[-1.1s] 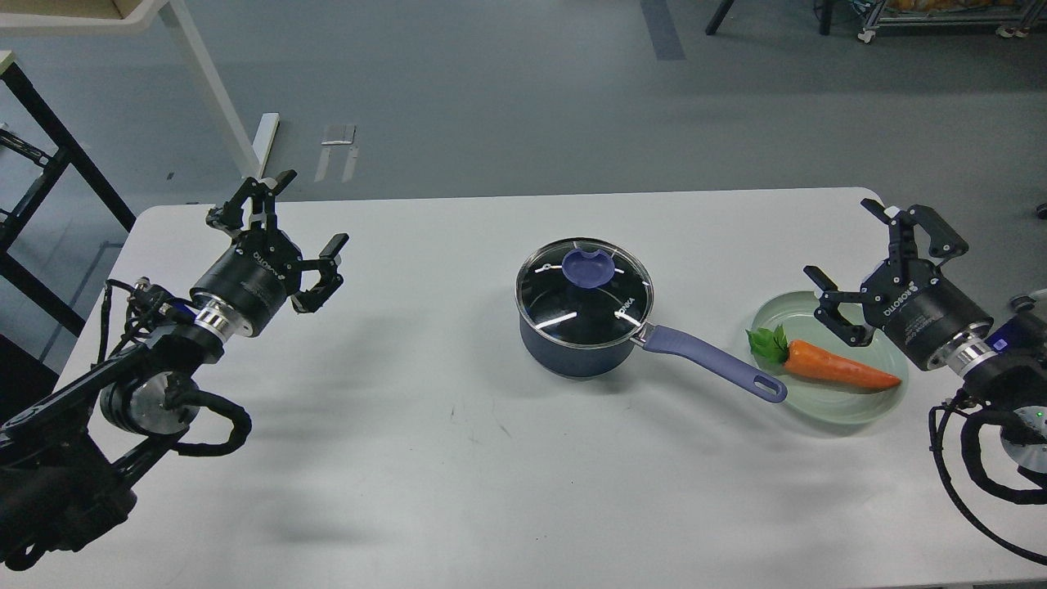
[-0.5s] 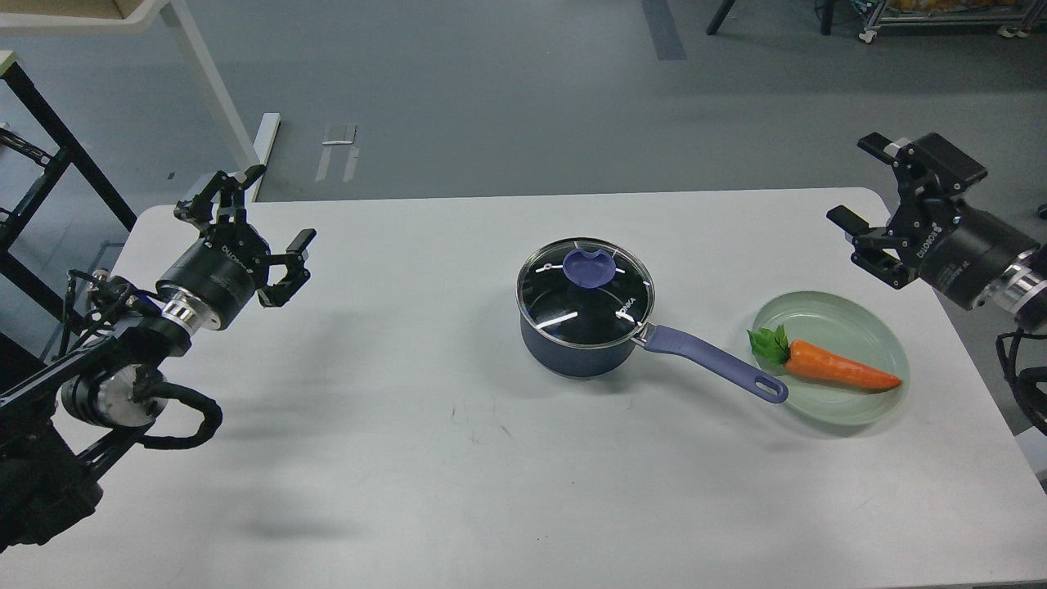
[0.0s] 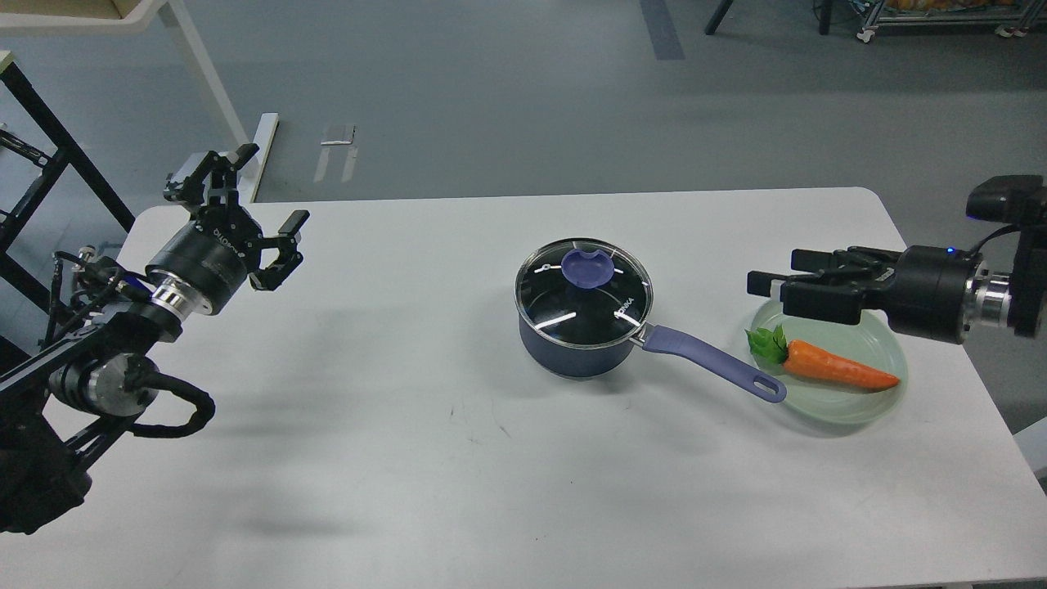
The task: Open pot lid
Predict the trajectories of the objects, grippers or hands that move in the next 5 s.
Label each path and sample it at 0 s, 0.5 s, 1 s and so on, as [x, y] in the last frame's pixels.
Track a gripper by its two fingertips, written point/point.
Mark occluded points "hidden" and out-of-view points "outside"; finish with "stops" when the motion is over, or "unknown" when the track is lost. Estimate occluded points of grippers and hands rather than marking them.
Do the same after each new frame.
glass lid with purple knob: [584, 291] [584, 291] [584, 291] [583, 293] [581, 293] [582, 291] [583, 290] [585, 290] [586, 290] [519, 286] [424, 282]
robot's left gripper: [248, 145]/[297, 205] [261, 133]/[310, 195] [268, 132]/[316, 194] [281, 132]/[324, 195] [481, 181]/[444, 177] [580, 276]/[550, 215] [627, 286]/[596, 226] [607, 293]/[573, 240] [611, 293]/[579, 247] [614, 281]/[598, 254] [525, 237]/[508, 208]
robot's right gripper: [746, 293]/[785, 268] [723, 378]/[752, 328] [706, 389]/[723, 356] [713, 374]/[722, 357] [712, 366]/[721, 348] [713, 365]/[722, 348] stops

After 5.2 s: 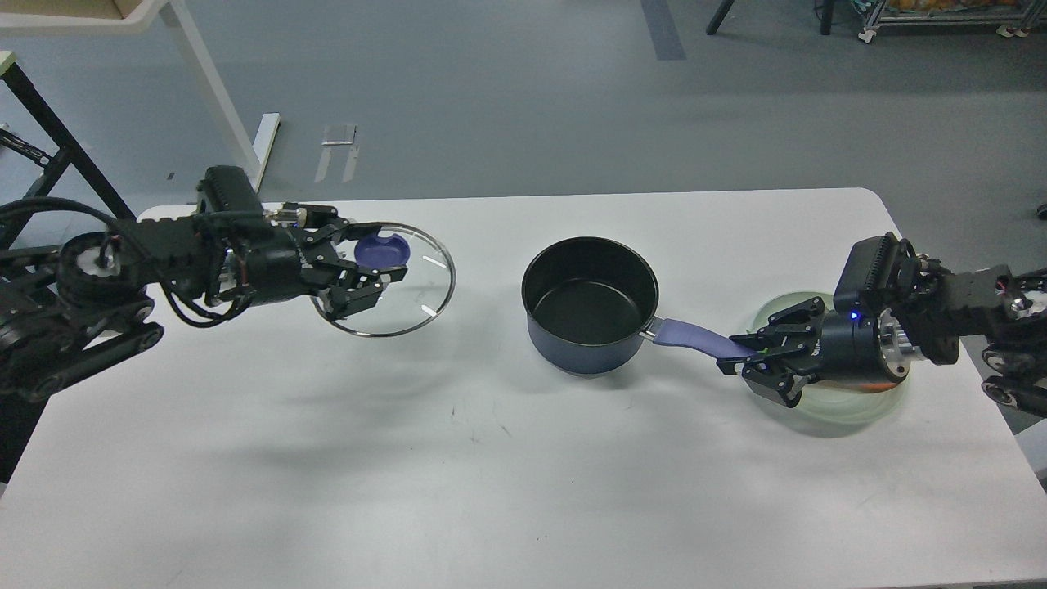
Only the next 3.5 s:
glass lid with purple knob: [383, 280] [316, 341] [298, 372] stops
robot's left gripper: [416, 260]/[398, 232] [311, 339]/[290, 311] [307, 364]/[274, 323] [310, 342]/[268, 300] [316, 259]/[269, 247] [244, 107]/[258, 169] [217, 52]/[261, 124] [290, 119]/[338, 183]
robot's right gripper: [722, 367]/[731, 348] [722, 366]/[732, 347] [729, 365]/[739, 346] [728, 368]/[738, 348] [720, 375]/[732, 353] [725, 382]/[755, 335] [772, 170]/[802, 195] [820, 153]/[795, 222]

